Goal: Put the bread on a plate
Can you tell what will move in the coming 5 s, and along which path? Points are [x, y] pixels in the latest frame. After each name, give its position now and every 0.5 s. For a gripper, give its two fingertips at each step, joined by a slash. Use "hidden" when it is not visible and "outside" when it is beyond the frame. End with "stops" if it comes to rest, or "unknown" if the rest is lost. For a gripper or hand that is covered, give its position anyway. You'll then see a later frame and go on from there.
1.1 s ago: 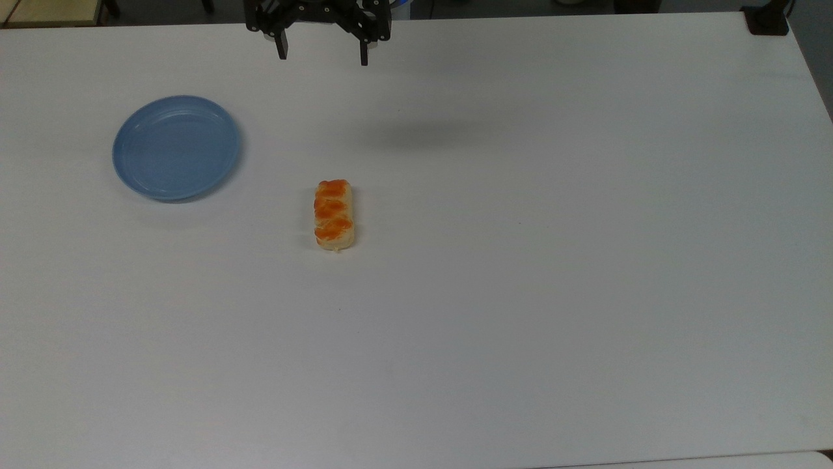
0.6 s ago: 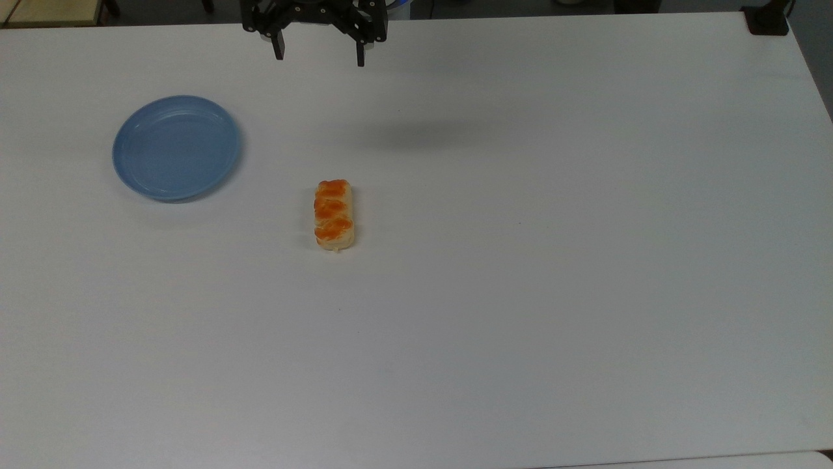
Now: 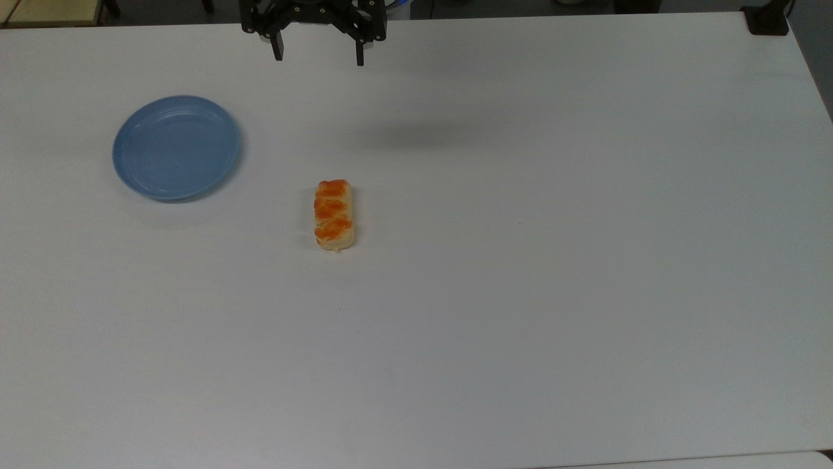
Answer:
golden bread roll: [335, 215] [335, 215] [335, 215] [335, 215] [335, 215] [335, 215] [335, 215] [339, 215] [336, 215] [303, 199] [235, 162]
gripper: [282, 53]/[356, 58] [278, 64]/[350, 67] [278, 99]/[348, 101] [285, 146]/[352, 147] [291, 187]/[352, 184] [301, 202]/[357, 198] [303, 210]/[358, 205] [320, 223]/[361, 219] [326, 224]/[347, 221] [292, 206]/[315, 204] [220, 164]/[244, 162]

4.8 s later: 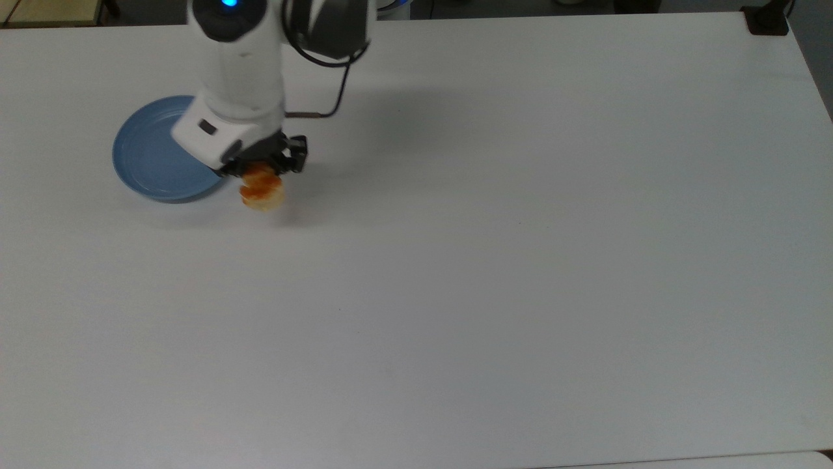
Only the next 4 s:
golden bread roll: [262, 175] [192, 141] [172, 133] [168, 142] stops
gripper: [248, 182]/[272, 180] [180, 147]/[205, 145] [161, 142]/[187, 140] [156, 151]/[187, 149] [143, 151]/[199, 148] [116, 117]/[179, 118] [99, 73]/[168, 79] [189, 90]/[262, 95] [287, 78]/[361, 76]

